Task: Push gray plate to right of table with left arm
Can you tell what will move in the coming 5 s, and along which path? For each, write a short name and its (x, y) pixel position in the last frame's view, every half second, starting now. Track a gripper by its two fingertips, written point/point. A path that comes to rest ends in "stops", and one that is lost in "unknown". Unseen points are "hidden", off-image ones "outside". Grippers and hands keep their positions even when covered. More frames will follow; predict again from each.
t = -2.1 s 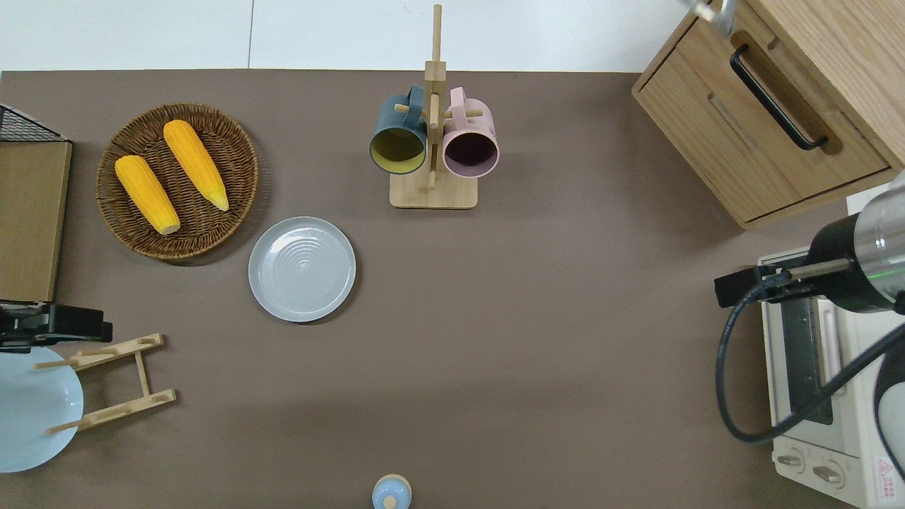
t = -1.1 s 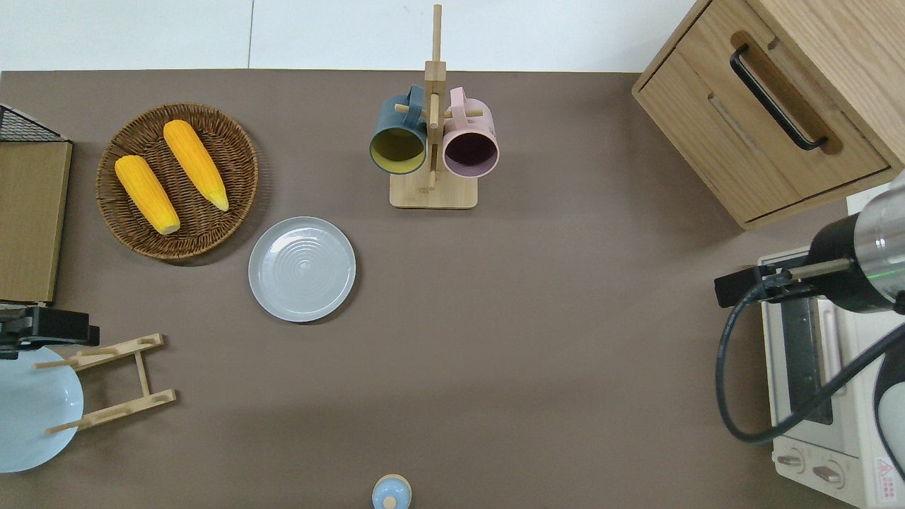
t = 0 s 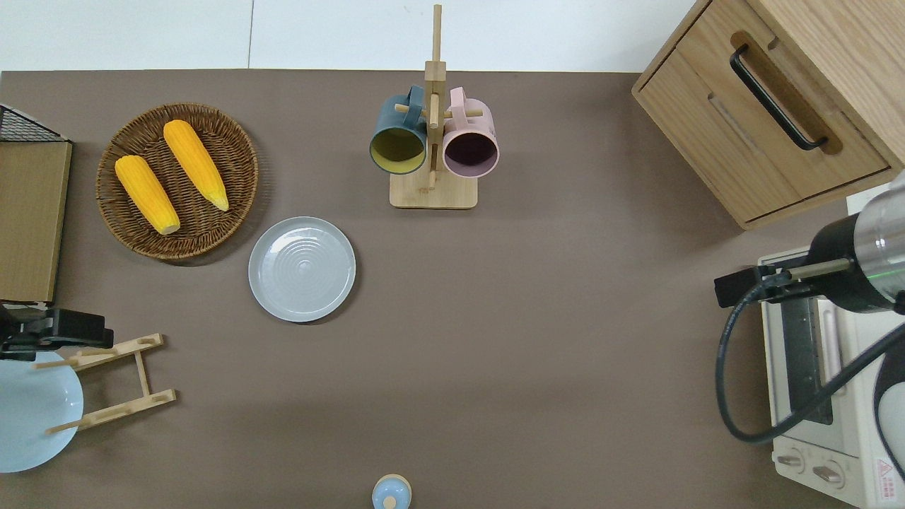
gray plate: (301, 269) (301, 269) (301, 269) (301, 269) (301, 269) (301, 269) (301, 269) (301, 269) (301, 269) (305, 268) (328, 270)
robot's left gripper: (110, 341)/(37, 354) (127, 333)/(58, 350) (164, 308)/(100, 336) (193, 291)/(137, 326) (238, 288)/(189, 324) (253, 293)/(210, 329) (278, 296)/(240, 332) (293, 295)/(257, 330) (302, 296)/(269, 328) (289, 305)/(282, 313) (287, 304)/(285, 307)

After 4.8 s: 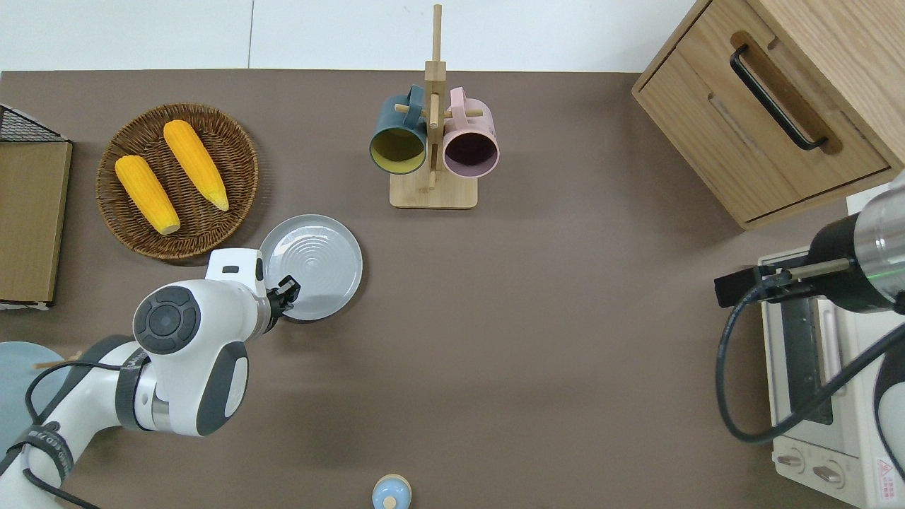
gray plate: (310, 267) (356, 274) (402, 281) (454, 291) (497, 297) (520, 298) stops
robot's left gripper: (288, 305)/(282, 311) (308, 308)/(306, 309) (376, 320)/(375, 322) (431, 330)/(430, 332) (481, 340)/(479, 342) (496, 341)/(495, 343) (498, 341)/(496, 344) (508, 330)/(489, 357) (503, 309)/(474, 350) (476, 278)/(437, 313) (432, 272)/(377, 294)

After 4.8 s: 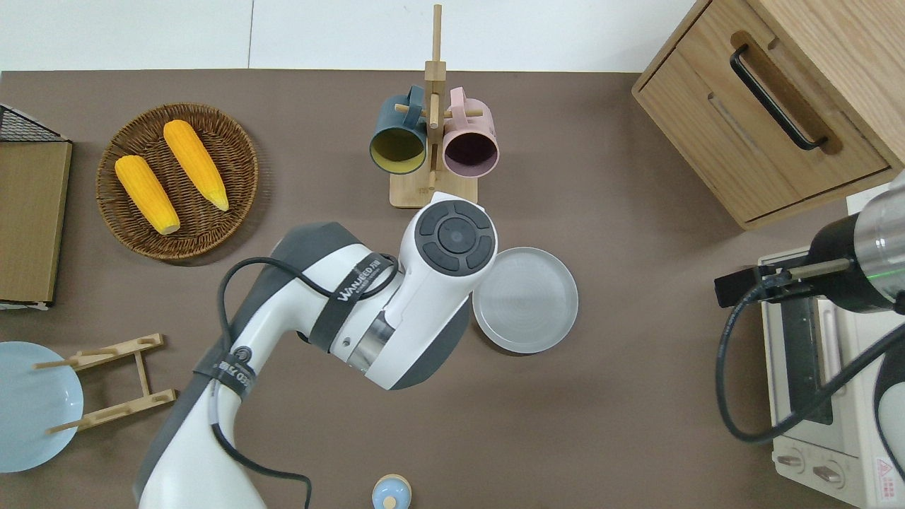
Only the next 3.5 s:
robot's left gripper: (451, 276)/(401, 301) (399, 256)/(339, 274) (311, 239)/(242, 249) (206, 234)/(130, 239) (158, 265)/(79, 266) (157, 329)/(78, 330) (149, 361)/(66, 363) (152, 357)/(70, 359)

